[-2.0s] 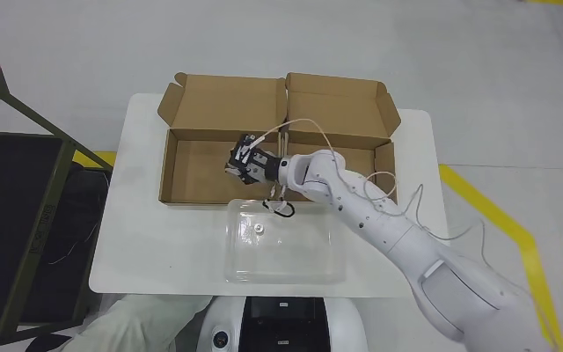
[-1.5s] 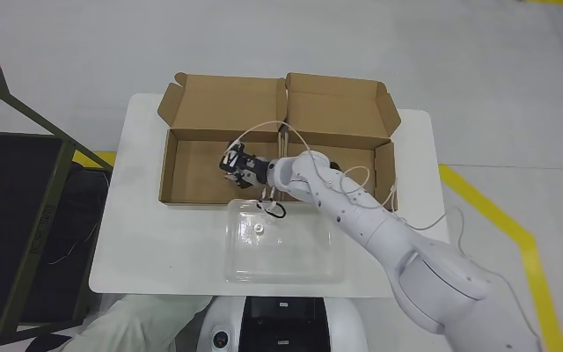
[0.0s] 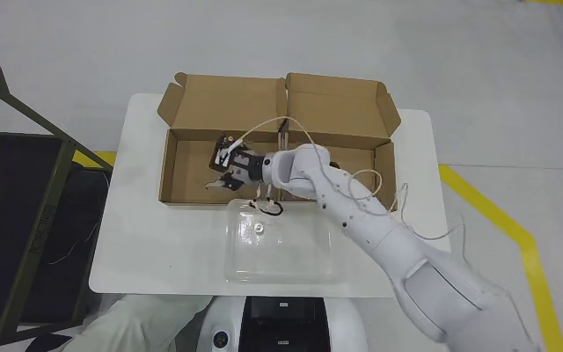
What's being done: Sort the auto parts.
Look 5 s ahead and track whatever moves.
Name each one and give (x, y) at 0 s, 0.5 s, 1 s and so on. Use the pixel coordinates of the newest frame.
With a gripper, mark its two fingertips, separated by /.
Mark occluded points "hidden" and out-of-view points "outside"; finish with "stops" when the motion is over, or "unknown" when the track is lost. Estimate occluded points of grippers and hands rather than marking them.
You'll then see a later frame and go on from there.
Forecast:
small silver metal socket: (259, 229) (259, 229) hidden hidden hidden hidden (259, 224) (261, 211) (267, 191) (284, 175) (295, 162)
robot's right gripper: (207, 189)/(223, 143) (243, 227)/(253, 169) (259, 264)/(260, 207) (260, 256)/(262, 208) (257, 251)/(259, 211) (257, 233)/(258, 221) (255, 228)/(256, 222) (251, 220)/(252, 213) (264, 195)/(266, 188) (282, 179)/(285, 171) (291, 163)/(295, 155)

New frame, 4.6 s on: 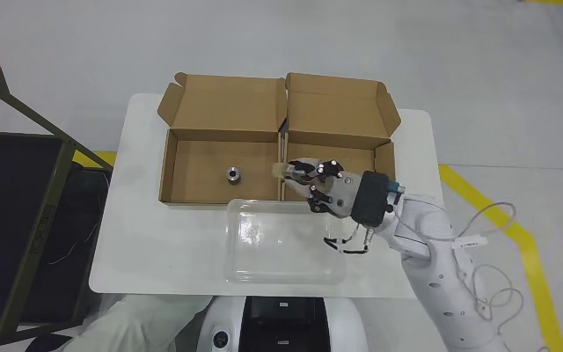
small silver metal socket: (288, 172) (296, 160) (289, 156) (270, 159) (252, 161) hidden hidden hidden hidden (247, 168) (247, 168)
robot's right gripper: (285, 176)/(288, 167) (293, 161)/(297, 153) (287, 161)/(290, 153) (258, 161)/(260, 155) (249, 163)/(251, 159) (245, 163)/(247, 159) (245, 166)/(247, 162) (243, 171)/(249, 159) (237, 165)/(246, 148) (234, 163)/(243, 142) (273, 168)/(287, 142)

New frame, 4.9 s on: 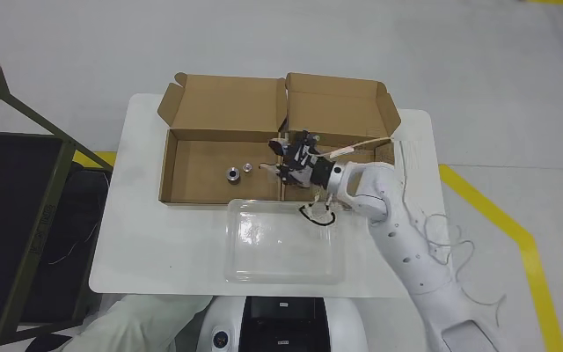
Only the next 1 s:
robot's right gripper: (259, 169)/(272, 143) (313, 179)/(348, 136) (349, 185)/(397, 148)

